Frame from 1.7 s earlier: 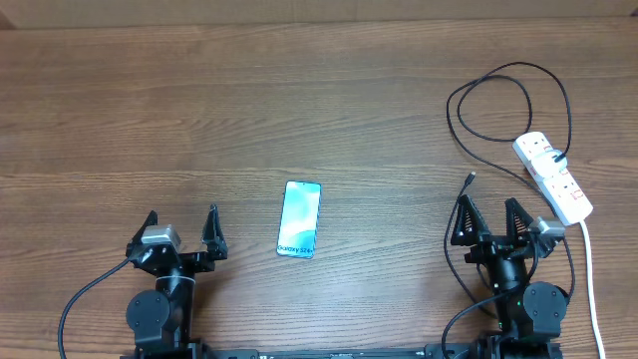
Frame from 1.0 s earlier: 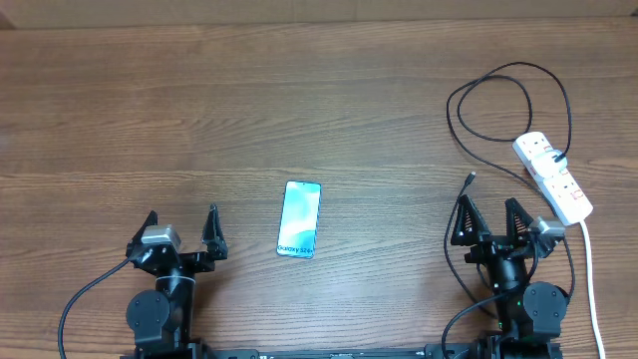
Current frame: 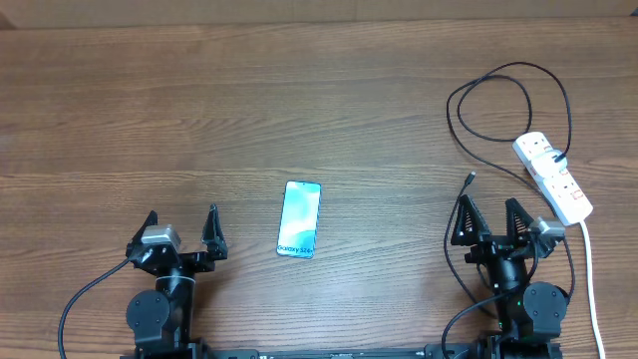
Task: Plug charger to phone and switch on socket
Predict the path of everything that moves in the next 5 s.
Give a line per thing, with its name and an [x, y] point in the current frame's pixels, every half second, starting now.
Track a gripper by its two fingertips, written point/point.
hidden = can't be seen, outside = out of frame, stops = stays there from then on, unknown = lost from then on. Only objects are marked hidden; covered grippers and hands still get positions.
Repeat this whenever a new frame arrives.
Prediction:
robot's left gripper: [155, 215]/[208, 210] [155, 215]/[208, 210] [155, 214]/[208, 210] [169, 214]/[220, 214] [168, 210]/[222, 213] [163, 163]/[218, 165] [229, 154]/[284, 167] [262, 177]/[311, 190] [260, 194]/[308, 200] [267, 212]/[313, 220] [266, 215]/[312, 223]

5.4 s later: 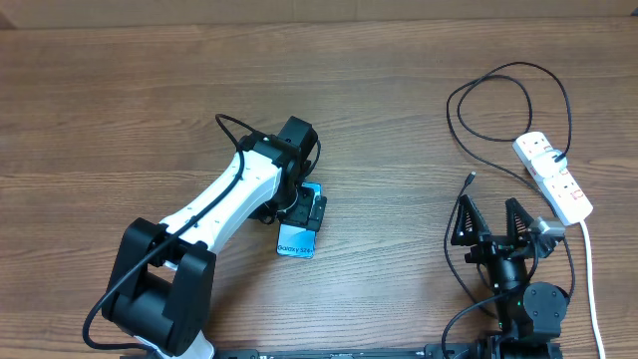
robot's left gripper: [266, 215]/[312, 223] [269, 209]/[315, 218] [269, 207]/[314, 214] [272, 210]/[317, 216] [272, 214]/[316, 219] [274, 215]/[313, 218] [278, 214]/[309, 213] [270, 212]/[314, 205] [267, 223]/[311, 216] [270, 215]/[315, 208] [271, 218]/[315, 212]

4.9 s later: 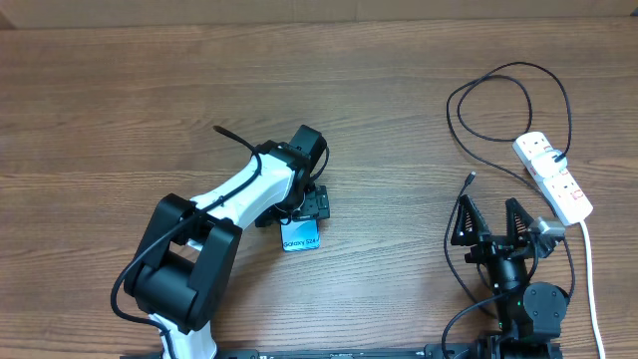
blue-screen Galaxy phone: [298, 212] [298, 212] [299, 212] [299, 212] [295, 220] [294, 218] [293, 211] [305, 204] [313, 202] stops
robot's left gripper: [270, 218]/[315, 212] [274, 215]/[313, 210] [274, 209]/[314, 203] [280, 208]/[309, 204] [279, 213]/[307, 209] [275, 202]/[304, 197] [274, 207]/[303, 201] [291, 206]/[316, 189] [302, 207]/[324, 186] stops

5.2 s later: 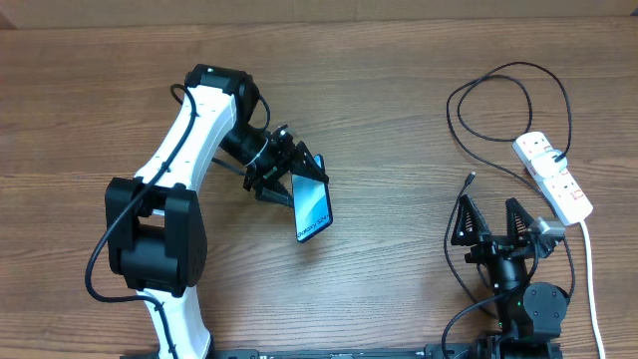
blue-screen Galaxy phone: [310, 198] [306, 193] [302, 188] [302, 181] [310, 170] [330, 149] [343, 135] [351, 127] [354, 123] stops
robot's left gripper: [298, 201]/[321, 184] [287, 186]/[312, 172] [285, 185]/[310, 172] [285, 183]/[310, 168] [295, 172]/[317, 155] [319, 154]/[337, 132] [333, 139]/[348, 115] [339, 132]/[352, 107] stops
robot's right gripper: [466, 197]/[510, 200] [431, 217]/[456, 208] [418, 227]/[441, 216] [438, 200]/[475, 213] [436, 190]/[472, 200] [408, 175]/[442, 183] [346, 164]/[386, 158] [333, 142]/[370, 137] [340, 128]/[362, 124] [346, 130]/[357, 128] [353, 128]/[356, 127]

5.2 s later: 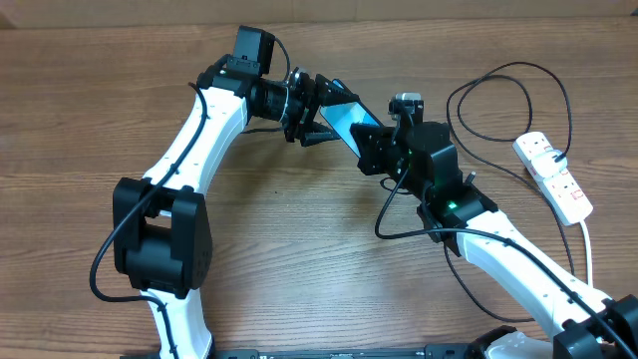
blue-screen Galaxy phone: [354, 121] [340, 124] [331, 207] [356, 236] [353, 239] [329, 229] [309, 221] stops
robot's left gripper: [341, 132]/[354, 105] [319, 106]/[338, 71] [216, 135]/[260, 110] [152, 204]/[210, 180] [127, 250]/[186, 220] [190, 272]/[229, 230] [251, 255]/[267, 222] [287, 239]/[303, 211] [299, 230]/[309, 212] [305, 212]/[307, 208] [306, 208]/[307, 208]
robot's right gripper: [356, 128]/[356, 128] [347, 131]/[347, 131] [342, 216]/[342, 216] [342, 256]/[342, 256] [363, 220]/[363, 220] [320, 223]/[320, 223] [319, 222]/[319, 222] [321, 221]/[321, 221] [315, 226]/[315, 226] [317, 220]/[317, 220] [316, 218]/[315, 227]

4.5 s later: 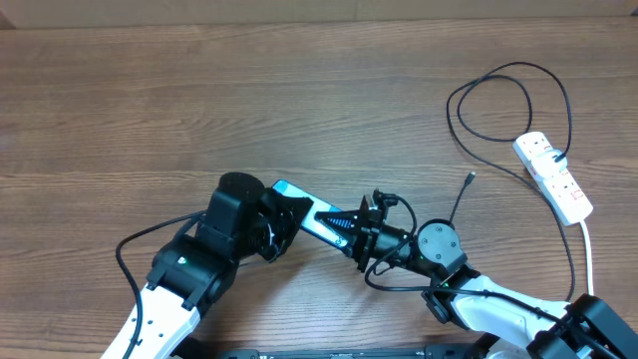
blue-screen Galaxy phone: [311, 215] [310, 216] [299, 208] [308, 221] [316, 222] [320, 217] [321, 213] [321, 210] [312, 200] [288, 177] [282, 173]
robot's left gripper: [305, 212]/[307, 208] [306, 208]/[307, 208] [294, 201]/[294, 201] [304, 210]/[304, 210] [320, 218]/[320, 218] [326, 207]/[326, 207] [324, 204]/[325, 204] [324, 200]/[324, 200] [319, 193]/[320, 193] [284, 160]/[284, 160] [286, 163]/[286, 163]
robot's right gripper: [317, 220]/[317, 220] [316, 218]/[315, 227] [318, 214]/[319, 245] [327, 212]/[353, 226] [407, 161]/[451, 183] [452, 170]/[487, 189] [451, 179]/[476, 193] [458, 183]/[463, 186] [430, 196]/[430, 196] [413, 202]/[416, 202] [421, 184]/[440, 188]

